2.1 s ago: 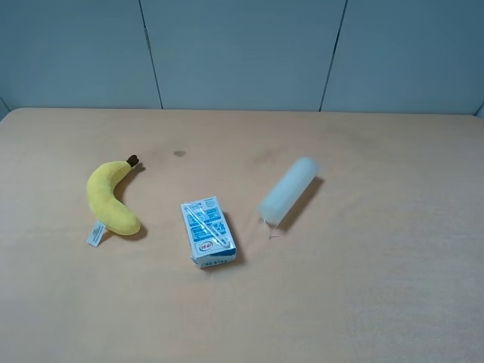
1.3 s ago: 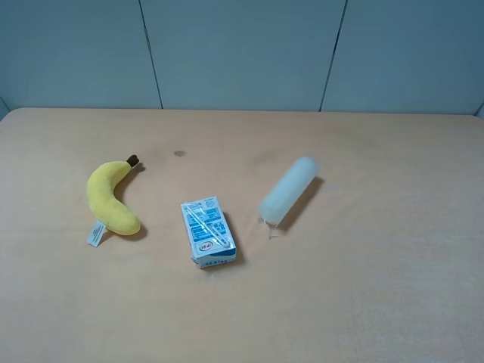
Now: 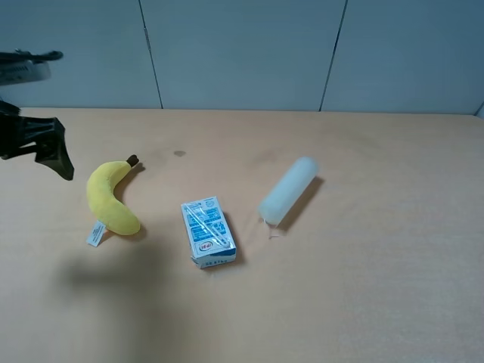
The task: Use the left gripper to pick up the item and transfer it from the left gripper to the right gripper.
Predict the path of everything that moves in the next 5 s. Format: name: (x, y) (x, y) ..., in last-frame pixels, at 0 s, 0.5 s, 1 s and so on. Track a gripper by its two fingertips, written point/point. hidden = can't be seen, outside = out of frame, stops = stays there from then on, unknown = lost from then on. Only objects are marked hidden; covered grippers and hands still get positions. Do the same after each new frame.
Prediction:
yellow plush banana: (110, 197) (110, 197) (110, 197) (110, 197) (110, 180) (114, 145) (132, 104) (162, 95) (218, 131) (247, 154) (247, 154)
left gripper: (0, 198)/(71, 179) (34, 210)/(94, 193) (68, 223)/(118, 207) (102, 235)/(141, 221) (107, 216)/(132, 209) (98, 179)/(116, 180) (101, 138)/(115, 143) (119, 129)/(129, 136) (164, 154)/(172, 166) (188, 168)/(194, 181) (188, 168)/(194, 181)
right gripper: outside outside outside outside outside outside outside outside outside (432, 195)/(439, 179) (320, 158)/(343, 144)

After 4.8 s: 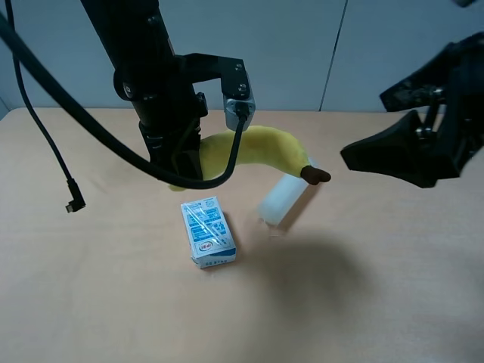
left gripper: (188, 168)/(194, 181) (188, 168)/(194, 181) (189, 166)/(196, 181) (191, 165)/(198, 180) (194, 159)/(202, 173) (198, 138)/(211, 152) (200, 128)/(216, 141) outside outside outside outside
right gripper: (343, 159)/(365, 145) (282, 158)/(307, 143) (266, 163)/(288, 147) (271, 159)/(287, 147) (274, 157)/(286, 147) (274, 157)/(286, 146) (274, 157)/(286, 146) (274, 157)/(286, 146) (274, 157)/(286, 147) (274, 156)/(286, 145) (274, 153)/(286, 142)

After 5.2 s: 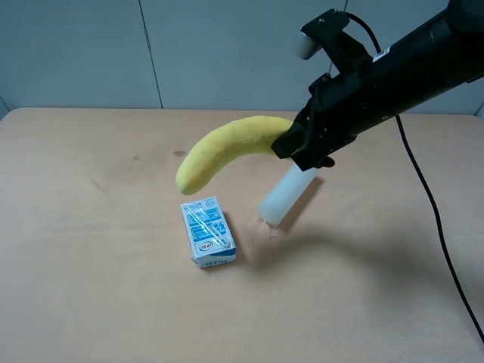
yellow plush banana: (247, 148) (247, 147) (250, 136) (295, 113) (362, 118) (386, 152) (399, 165) (402, 177) stops
right gripper: (274, 152)/(286, 141) (274, 152)/(286, 141) (276, 144)/(287, 135) (323, 128)/(331, 116) (386, 134)/(393, 122) (409, 166)/(414, 154) (433, 176)/(415, 166) (464, 169)/(412, 155) (482, 158)/(457, 132) (482, 257)/(480, 216) outside

